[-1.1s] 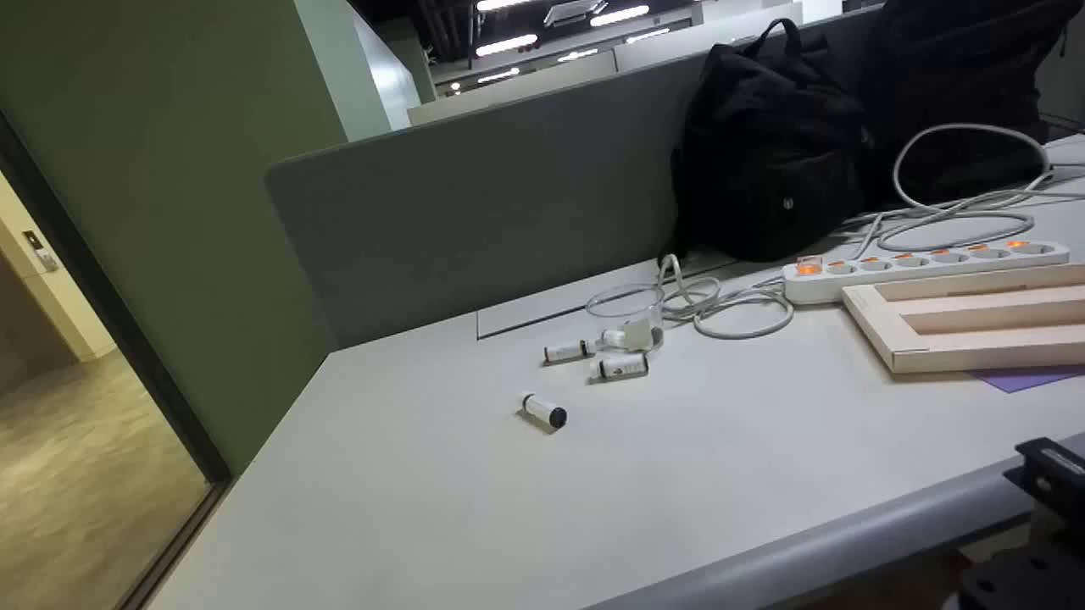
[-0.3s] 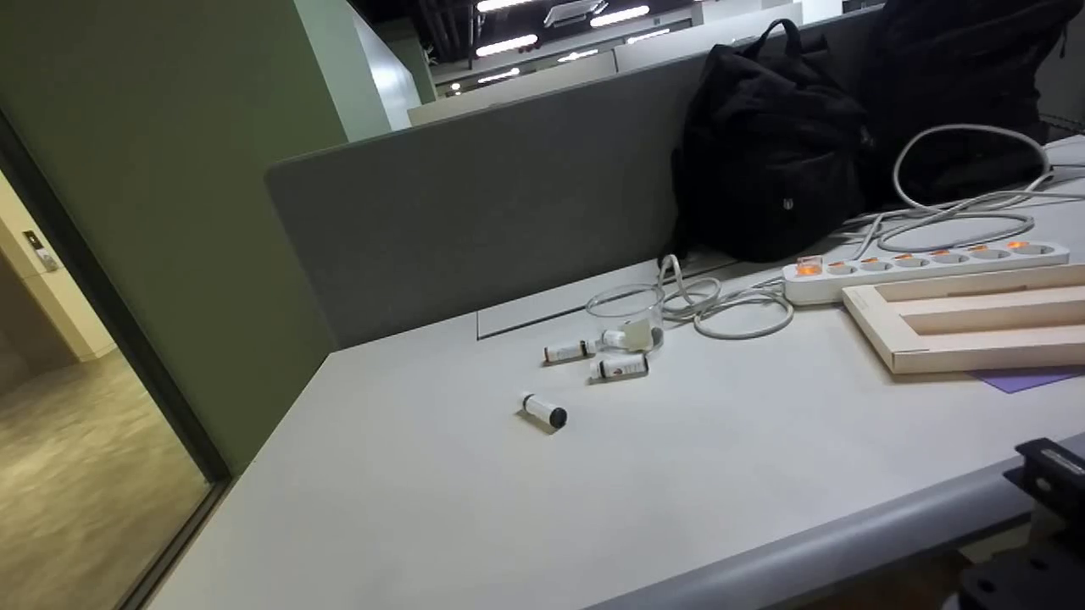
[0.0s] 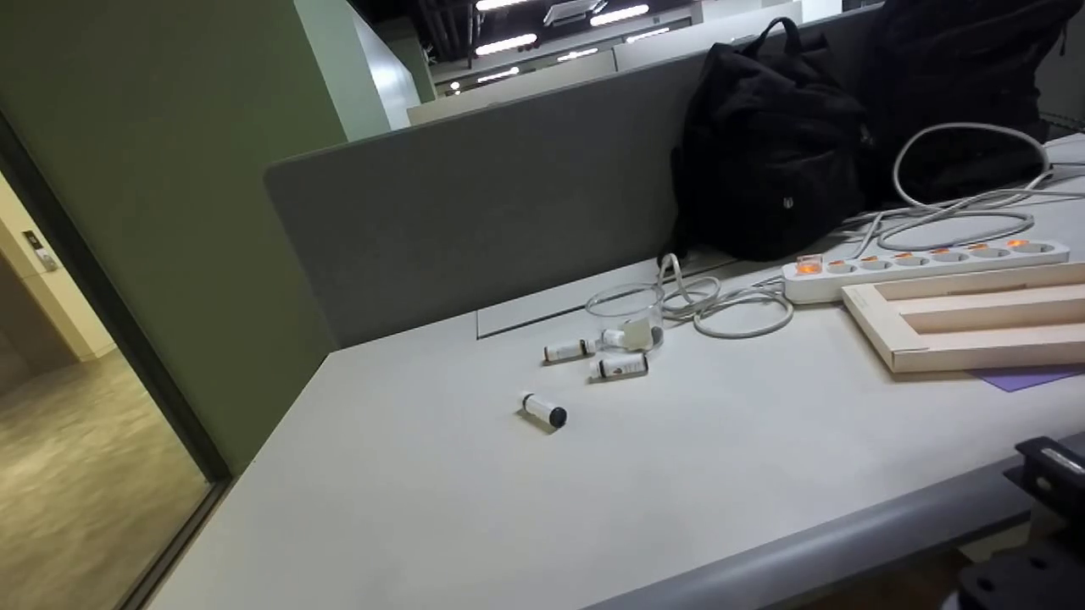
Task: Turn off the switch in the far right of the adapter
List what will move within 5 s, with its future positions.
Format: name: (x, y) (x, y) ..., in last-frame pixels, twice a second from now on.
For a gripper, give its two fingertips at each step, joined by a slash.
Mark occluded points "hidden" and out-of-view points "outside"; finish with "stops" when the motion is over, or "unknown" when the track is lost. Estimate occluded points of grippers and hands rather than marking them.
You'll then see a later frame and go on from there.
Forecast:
black robot gripper: outside (966, 58)/(944, 56) (958, 59)/(951, 59) (995, 92)/(988, 92) (1041, 129)/(1034, 129) (1049, 141)/(1042, 141) (1052, 158)/(1045, 157) (1023, 196)/(1016, 194) (1015, 222)/(1008, 221) (1015, 232)/(1008, 231) (1017, 238)/(1010, 236)

